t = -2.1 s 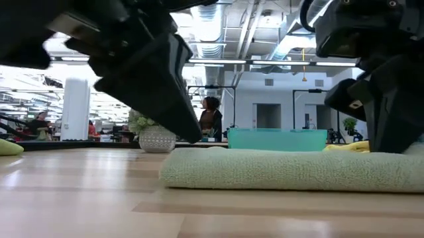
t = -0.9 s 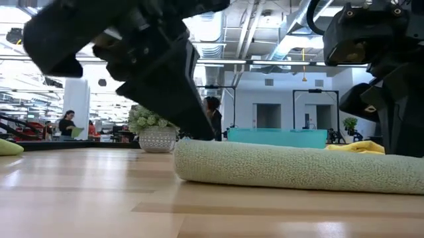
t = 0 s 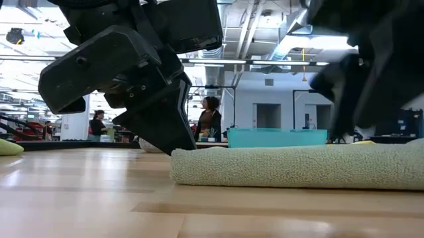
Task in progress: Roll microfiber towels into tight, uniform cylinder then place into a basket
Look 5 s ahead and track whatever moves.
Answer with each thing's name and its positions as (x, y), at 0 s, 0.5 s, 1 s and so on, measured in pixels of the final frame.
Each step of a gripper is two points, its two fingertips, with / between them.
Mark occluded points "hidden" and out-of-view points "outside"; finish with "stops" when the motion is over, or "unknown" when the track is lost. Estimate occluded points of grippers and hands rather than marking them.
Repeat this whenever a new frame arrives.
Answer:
light green microfiber towel: (315, 167) (317, 167) (318, 166) (329, 162) (346, 148) (354, 160) (352, 162) (351, 164) (351, 164) (352, 164) (355, 167)
robot's left gripper: (197, 167)/(197, 167) (200, 167)/(200, 167) (219, 141)/(219, 141) (242, 147)/(242, 147) (232, 169)/(232, 169) (264, 128)/(264, 128) (299, 92)/(289, 96) (265, 133)/(247, 153) (257, 143)/(230, 171) (253, 158)/(241, 185) (243, 163)/(240, 170)
robot's right gripper: (364, 128)/(338, 136) (324, 163)/(291, 156) (310, 185)/(298, 179) (330, 170)/(321, 168) (344, 113)/(337, 114) (374, 146)/(367, 146) (372, 146)/(365, 147) (357, 152)/(352, 153) (349, 153)/(344, 154) (350, 157)/(344, 157) (384, 170)/(348, 170)

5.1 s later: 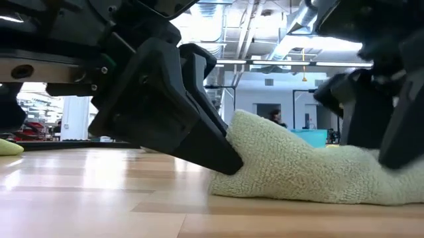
light green microfiber towel: (355, 167) (350, 165) (350, 169) (348, 169) (347, 170) (349, 168) (350, 167) (339, 164) (333, 163) (337, 166) (340, 169)
robot's left gripper: (243, 164)/(241, 168) (226, 170)/(226, 171) (226, 171)/(226, 172) (220, 177)/(219, 180) (214, 164)/(203, 184) (221, 86)/(206, 93) (274, 91)/(265, 87) (235, 158)/(237, 165) (216, 136)/(218, 144) (224, 140)/(212, 145) (232, 120)/(217, 125)
robot's right gripper: (389, 163)/(344, 165) outside/(373, 131) outside/(420, 161) outside/(408, 144) outside/(403, 141) outside outside (336, 164)/(333, 162) (298, 141)/(299, 140) (309, 127)/(307, 127) (365, 172)/(327, 169)

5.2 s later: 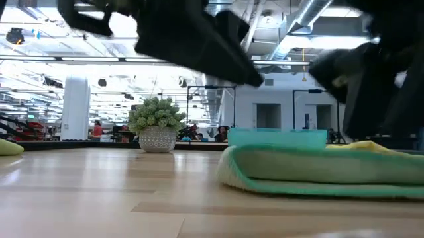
light green microfiber towel: (341, 170) (341, 173) (339, 175) (335, 174) (339, 173) (340, 173) (341, 172) (341, 170) (342, 166) (341, 163) (338, 154)
robot's left gripper: (261, 85)/(248, 85) (278, 120)/(262, 125) (236, 167)/(208, 181) (271, 135)/(250, 149) (278, 129)/(264, 139) (297, 114)/(294, 118) (284, 174)/(275, 188) (299, 135)/(284, 154) (279, 158)/(262, 181) (270, 159)/(269, 167) (267, 129)/(267, 129)
robot's right gripper: (396, 135)/(350, 138) (383, 136)/(353, 137) outside/(388, 165) (385, 217)/(331, 199) (385, 186)/(331, 169) (366, 217)/(349, 209) (380, 142)/(379, 142) (363, 168)/(361, 168) (344, 148)/(342, 149) (336, 157)/(334, 157) (355, 143)/(341, 146)

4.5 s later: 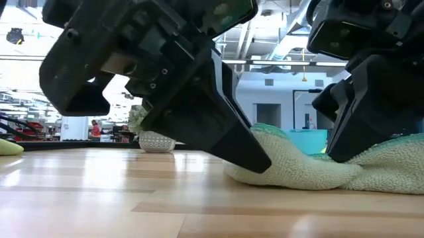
light green microfiber towel: (341, 163) (338, 154) (337, 149) (331, 156) (324, 162) (319, 165) (317, 168) (319, 172) stops
robot's left gripper: (270, 159)/(269, 167) (267, 129)/(267, 129) (260, 117)/(260, 117) (232, 138)/(232, 138) (220, 146)/(220, 146) (204, 143)/(204, 153) (177, 106)/(176, 110) (234, 135)/(235, 136) (216, 178)/(216, 178) stops
robot's right gripper: (336, 157)/(334, 157) (355, 143)/(341, 146) (393, 148)/(346, 150) outside outside outside outside outside outside outside (396, 110)/(361, 114)

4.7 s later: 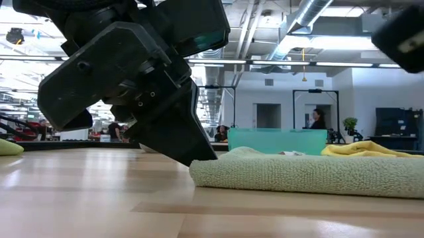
light green microfiber towel: (321, 173) (321, 173) (321, 174) (333, 173) (338, 169) (338, 169) (337, 170) (337, 169) (341, 168) (344, 167) (344, 167)
robot's left gripper: (215, 181)/(215, 181) (217, 181)/(217, 181) (221, 177)/(221, 177) (247, 95)/(245, 99) (302, 150)/(293, 188) (277, 170)/(276, 189) (272, 179)/(272, 180) (268, 166)/(269, 166) (271, 160)/(272, 163) (311, 99)/(320, 113) (276, 143)/(279, 149)
robot's right gripper: outside (371, 145)/(328, 141) (366, 195)/(336, 182) (381, 183)/(377, 182) (383, 164)/(377, 164) (388, 166)/(377, 165) outside/(389, 166) (391, 144)/(353, 137) (380, 191)/(361, 183) (389, 180)/(381, 181) (392, 189)/(384, 190)

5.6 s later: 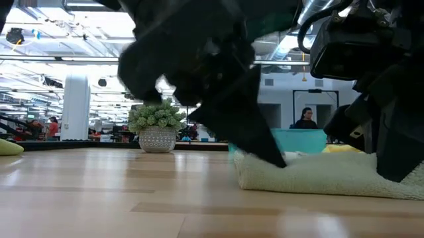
light green microfiber towel: (343, 173) (344, 169) (346, 166) (354, 166) (354, 166) (354, 165) (354, 164) (355, 163) (356, 162) stops
robot's left gripper: (283, 168)/(283, 168) (266, 181)/(266, 181) (264, 183)/(264, 183) (264, 185)/(265, 185) (264, 185)/(264, 185) (265, 185)/(265, 185) (263, 185)/(263, 185) (263, 185)/(263, 185) (273, 157)/(273, 158) (271, 152)/(271, 152) (305, 131)/(305, 131)
robot's right gripper: (388, 192)/(383, 193) (423, 193)/(393, 196) outside outside outside outside outside outside outside outside outside

